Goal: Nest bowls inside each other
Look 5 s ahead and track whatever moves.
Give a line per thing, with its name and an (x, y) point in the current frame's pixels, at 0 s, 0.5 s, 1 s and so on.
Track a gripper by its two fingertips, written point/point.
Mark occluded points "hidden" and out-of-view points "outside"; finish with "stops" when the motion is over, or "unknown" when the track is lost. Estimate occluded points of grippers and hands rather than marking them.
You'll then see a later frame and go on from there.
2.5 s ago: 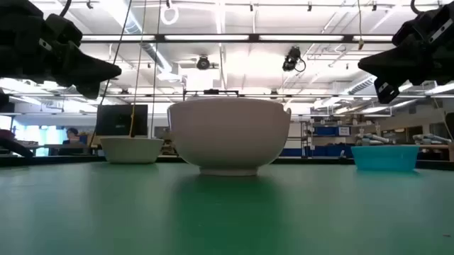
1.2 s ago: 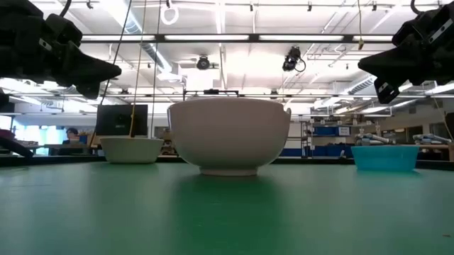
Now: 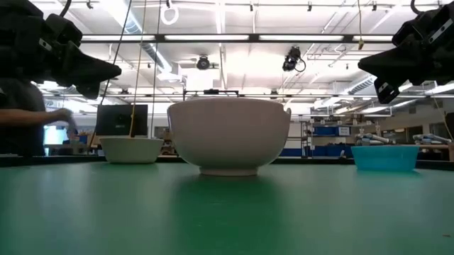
robot's left gripper: (119, 72)/(117, 70) (119, 72)/(117, 70) (120, 69)/(118, 67) (123, 53)/(122, 51) (123, 66)/(122, 64) (128, 92)/(127, 90) (145, 106)/(145, 105) (152, 117)/(148, 108) outside outside outside
robot's right gripper: (360, 64)/(358, 66) (359, 65)/(357, 67) (354, 47)/(353, 49) (349, 55)/(349, 57) (338, 84)/(338, 93) (310, 90)/(315, 100) (297, 94)/(303, 102) (294, 74)/(300, 85) (298, 77)/(303, 87) stops

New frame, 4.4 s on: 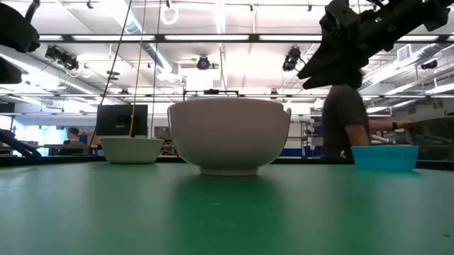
translucent pale pink bowl: hidden hidden (16, 128) (87, 102) (178, 77) (208, 86) (225, 90) (233, 91) (240, 93) (238, 91) (230, 116)
robot's left gripper: outside outside (17, 137)/(16, 137) (124, 77)/(124, 77) (183, 71)/(184, 71) (200, 81)/(201, 81) (208, 84)/(208, 84) (211, 81)/(212, 81) (215, 77)/(217, 77) (203, 35)/(208, 32) (197, 69)/(203, 69)
robot's right gripper: (298, 77)/(303, 87) (297, 79)/(302, 88) (292, 78)/(298, 88) (265, 86)/(271, 94) (236, 56)/(243, 59) (244, 38)/(251, 36) (234, 44)/(239, 44) (249, 75)/(254, 75) (255, 81)/(255, 81) (249, 95)/(249, 95) (248, 100)/(251, 102)

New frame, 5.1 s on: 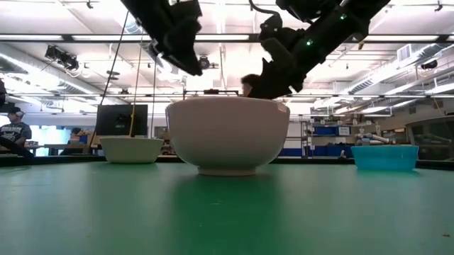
large white ceramic bowl: (228, 135) (228, 135) (228, 135) (228, 135) (228, 135) (228, 135) (228, 135) (226, 134) (221, 133) (216, 131) (207, 127)
translucent pale pink bowl: (228, 123) (228, 121) (228, 121) (228, 121) (228, 121) (228, 121) (228, 121) (226, 120) (222, 117) (217, 115) (208, 108)
pale gray-green bowl: (131, 150) (131, 150) (131, 150) (131, 149) (130, 147) (136, 143) (182, 105) (218, 78) (234, 85) (251, 93) (240, 76)
robot's left gripper: (196, 74)/(202, 75) (185, 85)/(190, 87) (159, 116)/(162, 121) (140, 140)/(141, 144) (136, 141)/(138, 146) (142, 144)/(142, 144) (183, 98)/(183, 98) (208, 73)/(208, 73) (212, 71)/(211, 72) (211, 44)/(210, 51) (194, 13)/(198, 9)
robot's right gripper: (248, 100)/(254, 103) (255, 106)/(260, 110) (277, 68)/(281, 71) (289, 74)/(293, 77) (289, 76)/(293, 78) (289, 76)/(293, 78) (264, 55)/(271, 60) (239, 48)/(248, 52) (248, 79)/(251, 79) (258, 82)/(258, 83) (242, 63)/(242, 63)

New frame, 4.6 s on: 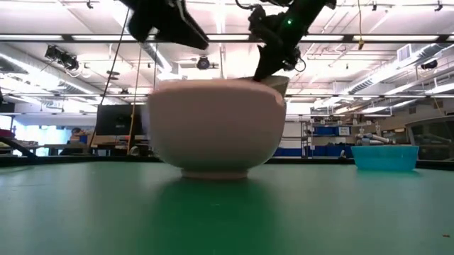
large white ceramic bowl: (215, 131) (205, 126) (196, 120) (194, 119) (194, 119) (194, 119) (214, 119) (232, 122) (240, 127) (247, 130) (247, 130)
translucent pale pink bowl: (216, 114) (206, 106) (196, 98) (195, 95) (196, 93) (196, 93) (215, 93) (233, 98) (241, 105) (248, 111) (248, 111)
pale gray-green bowl: (254, 95) (236, 71) (218, 48) (225, 41) (202, 68) (198, 74) (216, 77) (233, 85) (241, 94) (248, 102) (248, 102)
robot's left gripper: (208, 38)/(207, 44) (192, 15)/(195, 11) (190, 40)/(194, 37) (194, 37)/(198, 32) (193, 32)/(193, 23) outside (119, 108)/(103, 103) (171, 100)/(167, 100) (163, 41)/(161, 40) (176, 41)/(176, 40) (183, 43)/(184, 42)
robot's right gripper: (254, 81)/(255, 82) (242, 63)/(242, 63) (232, 39)/(232, 39) (238, 67)/(238, 68) (235, 62)/(238, 76) (298, 55)/(299, 66) (364, 96)/(365, 100) (385, 131)/(388, 129) (368, 145)/(375, 144) (369, 160)/(370, 159) (353, 139)/(358, 139)

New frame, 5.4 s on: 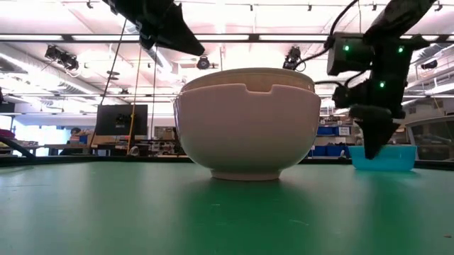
translucent blue bowl: (382, 158) (321, 109) hidden hidden hidden hidden hidden hidden hidden hidden hidden
robot's left gripper: (202, 51)/(204, 50) (200, 44)/(202, 43) (198, 48)/(204, 45) (201, 55)/(207, 52) (209, 53)/(214, 48) (222, 55)/(222, 42) (193, 31)/(186, 11) (174, 12)/outside (179, 14)/outside (180, 27)/(171, 8) (180, 31)/(173, 13)
robot's right gripper: (368, 158)/(372, 157) (312, 99)/(312, 99) (260, 52)/(260, 52) (257, 102)/(255, 103) (270, 54)/(271, 66) (436, 77)/(437, 87) outside outside (352, 33)/(352, 34) (266, 103)/(268, 104) (256, 90)/(272, 100)

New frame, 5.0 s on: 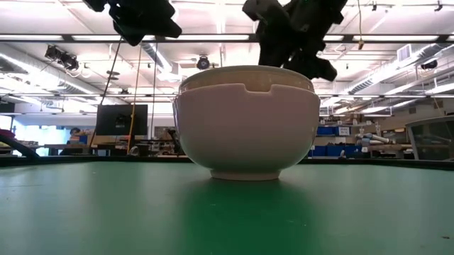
robot's left gripper: (180, 31)/(173, 13) (183, 34)/(177, 17) (180, 42)/(175, 27) (181, 44)/(177, 29) (181, 46)/(177, 32) (181, 46)/(177, 33) (181, 46)/(177, 33) (182, 47)/(178, 34) outside (171, 25)/(171, 19) (145, 45)/(145, 39)
robot's right gripper: (256, 90)/(272, 100) (243, 79)/(257, 89) (252, 110)/(268, 118) (251, 84)/(262, 93) (257, 106)/(262, 109) (252, 84)/(253, 84) (265, 98)/(266, 99) (256, 94)/(266, 103) (297, 6)/(303, 20) outside/(309, 1) (325, 27)/(322, 39)

